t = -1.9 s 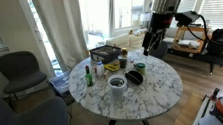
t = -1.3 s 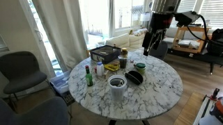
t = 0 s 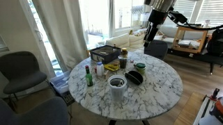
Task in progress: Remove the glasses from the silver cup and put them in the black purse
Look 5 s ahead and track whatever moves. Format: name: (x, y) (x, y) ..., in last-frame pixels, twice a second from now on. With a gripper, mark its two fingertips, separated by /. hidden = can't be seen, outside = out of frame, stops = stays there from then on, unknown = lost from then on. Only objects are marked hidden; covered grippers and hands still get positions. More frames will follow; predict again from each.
gripper: (145, 40)/(145, 46) (138, 43)/(140, 50) (131, 49)/(137, 56) (112, 65)/(120, 71) (111, 67)/(119, 73) (119, 76)/(124, 85) (123, 75)/(128, 85) (125, 70)/(128, 78) (124, 70)/(126, 75) (118, 71)/(120, 76) (117, 77)/(119, 82)

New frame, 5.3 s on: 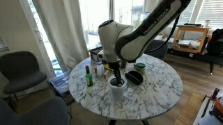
white-framed glasses: (118, 85) (118, 85) (118, 85) (119, 85) (121, 85) (123, 85) (126, 76) (130, 65) (135, 57) (145, 56) (155, 55)
silver-white cup: (117, 88) (117, 88) (117, 88) (119, 87) (120, 86) (122, 86) stops
gripper: (118, 77)/(119, 82) (116, 79)/(117, 83) (116, 81)/(118, 86) (120, 82)/(121, 87) (124, 79)/(124, 84) (126, 80)/(126, 81) (128, 75)/(128, 76) (130, 62)/(130, 63) (141, 46)/(142, 46) (154, 50)/(154, 51) (158, 48)/(158, 48)

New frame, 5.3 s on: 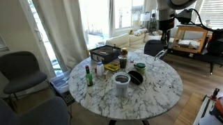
white-framed glasses: (160, 55) (159, 55) (146, 55) (139, 59) (131, 60) (129, 64) (130, 67) (131, 68) (132, 68) (133, 69) (134, 70)
gripper: (166, 48)/(166, 49) (165, 48)/(164, 49) (149, 51)/(148, 52) (147, 54)/(146, 54) (136, 57)/(135, 58) (134, 61)/(132, 62) (135, 64)/(134, 65) (138, 65)/(137, 66) (138, 65)/(137, 66) (140, 67)/(139, 68) (140, 67)/(140, 68)

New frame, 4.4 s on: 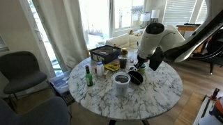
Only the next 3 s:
white-framed glasses: (132, 69) (134, 70) (134, 71) (134, 72) (135, 76) (135, 78) (135, 78)
gripper: (139, 66)/(138, 67) (140, 67)/(140, 68) (141, 68)/(140, 69) (140, 70)/(139, 71) (139, 71)/(139, 72) (141, 70)/(138, 75) (141, 54)/(134, 62)

